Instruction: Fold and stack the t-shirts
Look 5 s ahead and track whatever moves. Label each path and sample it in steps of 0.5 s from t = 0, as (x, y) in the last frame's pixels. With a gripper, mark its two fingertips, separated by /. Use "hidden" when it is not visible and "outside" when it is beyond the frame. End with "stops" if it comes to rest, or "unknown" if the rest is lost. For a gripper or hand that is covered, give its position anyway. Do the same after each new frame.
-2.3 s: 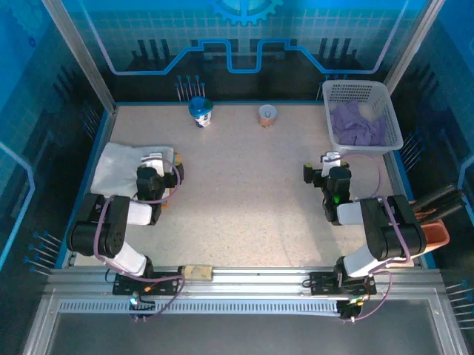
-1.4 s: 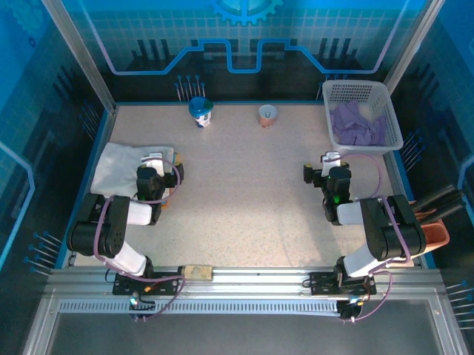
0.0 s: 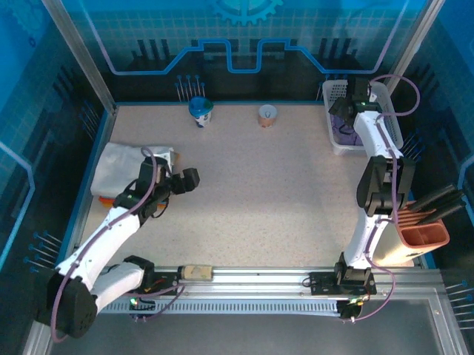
purple t-shirt: (356, 126) (356, 127) (355, 128) (353, 132) (327, 121) (295, 129) (250, 193) (250, 195) (251, 195) (249, 194) (241, 189)
robot's left gripper: (171, 179)/(194, 174) (173, 185)/(195, 179) (173, 186)/(193, 179) (174, 189)/(195, 183) (178, 190)/(198, 183) (176, 171)/(198, 163) (173, 176)/(195, 171) (211, 196)/(227, 194) (224, 198)/(233, 195) (228, 187)/(228, 187) (211, 176)/(211, 176)
robot's right gripper: (339, 111)/(360, 125) (344, 126)/(362, 139) (342, 137)/(355, 146) (350, 137)/(351, 138) (351, 115)/(352, 116) (299, 117)/(300, 117) (268, 184)/(289, 185) (277, 204)/(293, 207) (279, 213)/(291, 218) (278, 205)/(280, 206) (241, 218)/(258, 212)

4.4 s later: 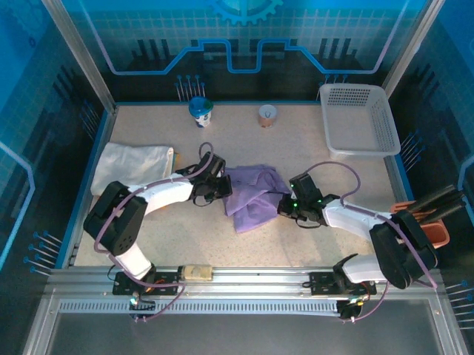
purple t-shirt: (250, 195) (243, 190) (235, 186) (232, 178) (240, 172) (249, 174) (251, 173) (251, 173) (253, 172) (255, 176) (264, 174)
robot's left gripper: (229, 192)/(229, 192) (214, 176)/(215, 176) (207, 170)/(208, 169) (201, 148)/(201, 148) (191, 118)/(193, 118) (190, 122)/(204, 119) (182, 188)/(197, 184) (189, 203)/(203, 198) (194, 192)/(195, 191) (189, 168)/(189, 167) (197, 138)/(206, 135)
robot's right gripper: (280, 208)/(281, 209) (249, 215)/(266, 211) (234, 226)/(245, 219) (275, 196)/(276, 196) (318, 164)/(319, 164) (309, 162)/(335, 164) (309, 196)/(330, 202) (312, 196)/(327, 203) (320, 195)/(321, 195) (328, 181)/(329, 181) (338, 171)/(338, 172)

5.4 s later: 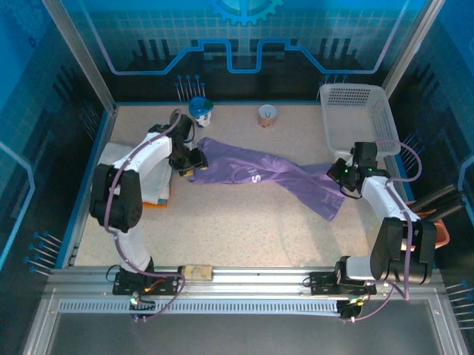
purple t-shirt: (267, 175) (267, 175) (267, 175) (267, 175) (267, 175) (267, 174) (267, 174) (274, 145) (262, 184) (261, 206) (259, 207)
robot's left gripper: (193, 173)/(204, 169) (195, 178)/(205, 174) (192, 179)/(202, 176) (195, 173)/(202, 171) (193, 175)/(202, 172) (195, 178)/(200, 177) (200, 153)/(201, 153) (198, 102)/(198, 102) (174, 197)/(174, 196) (161, 221)/(172, 216) (179, 169)/(194, 163)
robot's right gripper: (332, 173)/(332, 173) (330, 175)/(330, 176) (330, 176)/(330, 177) (330, 176)/(330, 177) (330, 177)/(330, 177) (330, 177)/(330, 177) (332, 169)/(332, 170) (350, 131)/(350, 131) (332, 200)/(334, 201) (325, 205)/(343, 221) (310, 185)/(328, 198)

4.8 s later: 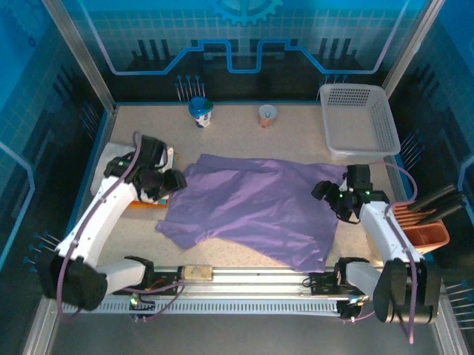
purple t-shirt: (259, 207) (259, 207) (259, 207) (260, 208) (263, 212) stops
robot's left gripper: (168, 193)/(182, 187) (194, 154)/(208, 150) (202, 158)/(213, 155) (207, 160)/(207, 160) (220, 204)/(224, 205) (201, 189)/(211, 186) (208, 206)/(216, 203) (204, 213)/(213, 210) (204, 215)/(212, 212) (206, 212)/(211, 210) (208, 211)/(208, 211)
robot's right gripper: (316, 193)/(334, 207) (307, 181)/(326, 192) (307, 180)/(325, 190) (307, 179)/(324, 190) (306, 183)/(323, 193) stops

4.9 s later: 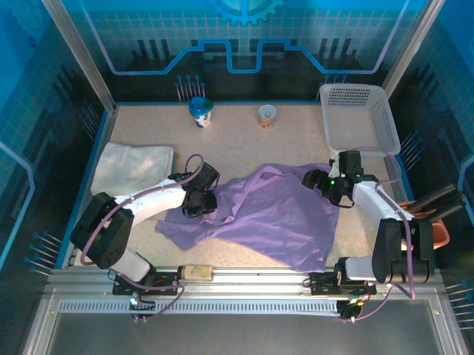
purple t-shirt: (265, 215) (262, 212) (241, 190) (242, 187) (242, 186) (250, 181) stops
robot's left gripper: (208, 211)/(209, 210) (205, 168)/(205, 168) (200, 91)/(200, 91) (187, 102)/(206, 102) (172, 166)/(191, 163) (166, 206)/(184, 201) (175, 237)/(188, 232) (169, 240)/(181, 235) (172, 237)/(180, 233) (177, 233)/(178, 233) (178, 233)/(179, 233)
robot's right gripper: (305, 183)/(321, 193) (306, 182)/(322, 193) (309, 178)/(326, 189) (308, 183)/(325, 194) (293, 196)/(310, 205) (305, 177)/(320, 189) (314, 175)/(334, 189) (318, 197)/(340, 212) (324, 204)/(343, 219) (324, 215)/(340, 228) (324, 222)/(333, 229)

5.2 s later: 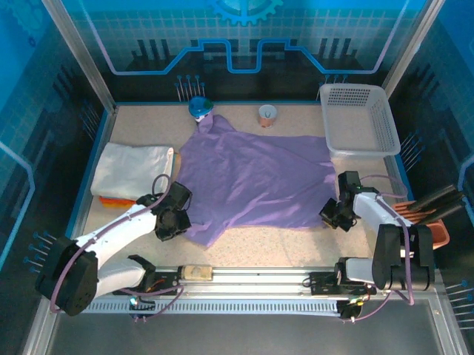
purple t-shirt: (250, 181) (250, 166) (246, 148) (243, 168) (248, 203) (259, 203) (258, 201) (258, 206) stops
robot's left gripper: (180, 231)/(180, 230) (184, 182)/(184, 182) (162, 108)/(163, 108) (119, 108)/(119, 108) (182, 116)/(182, 116) (195, 127)/(195, 127) (196, 132)/(196, 132) (188, 171)/(188, 171) (189, 190)/(189, 190) (178, 197)/(187, 192) (193, 159)/(199, 158)
robot's right gripper: (326, 222)/(327, 223) (325, 184)/(326, 184) (337, 124)/(338, 125) (358, 127)/(359, 127) (330, 136)/(331, 136) (323, 158)/(324, 158) (329, 158)/(329, 158) (328, 176)/(328, 177) (329, 181)/(330, 182) (327, 172)/(341, 183) (313, 169)/(327, 179)

